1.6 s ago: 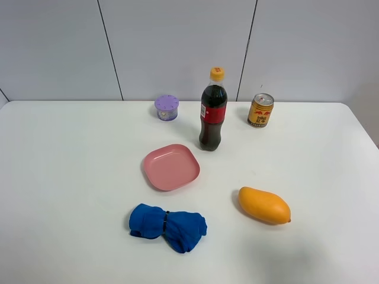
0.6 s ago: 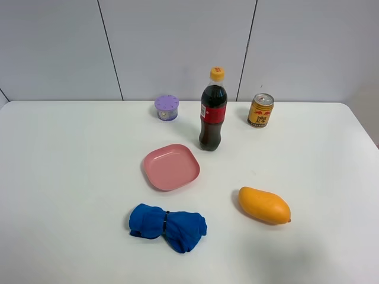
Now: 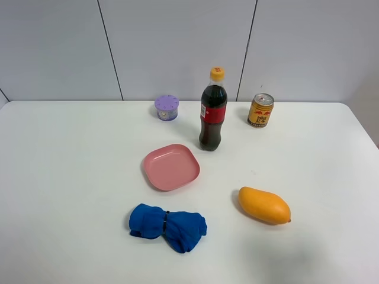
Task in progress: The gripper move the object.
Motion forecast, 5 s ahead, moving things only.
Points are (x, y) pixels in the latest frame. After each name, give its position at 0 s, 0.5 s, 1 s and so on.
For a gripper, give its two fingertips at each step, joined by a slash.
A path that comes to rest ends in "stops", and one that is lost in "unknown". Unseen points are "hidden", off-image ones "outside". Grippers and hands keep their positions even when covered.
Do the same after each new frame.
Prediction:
black robot gripper: outside outside (319, 124)/(362, 140) (256, 98)/(319, 81) (170, 128)/(217, 103) (161, 171)/(195, 137) (151, 201)/(179, 164) (147, 228)/(168, 189) (158, 248)/(170, 206) (164, 259)/(174, 216) (159, 252)/(169, 215)

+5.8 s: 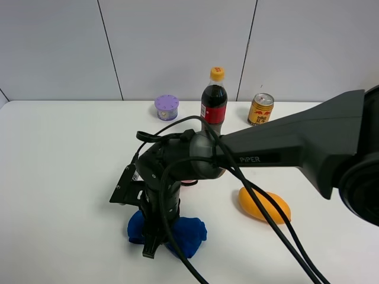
rolled blue cloth: (168, 233) (171, 233) (194, 211) (229, 180) (262, 157) (313, 172) (309, 153) (287, 158) (283, 160) stops
black robot gripper: (158, 243)/(164, 225) (160, 241)/(166, 225) (179, 217)/(189, 202) (211, 183)/(223, 171) (243, 157)/(255, 147) (293, 171)/(305, 160) (295, 151)/(306, 142) (275, 158)/(285, 151) (266, 163)/(291, 148) (286, 165)/(328, 149) (322, 153)/(369, 139)

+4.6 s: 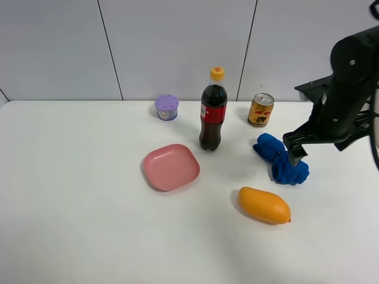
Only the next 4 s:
black robot gripper: (294, 165)/(340, 150) (333, 148)/(378, 136) (368, 138)/(378, 133) outside outside outside outside outside outside

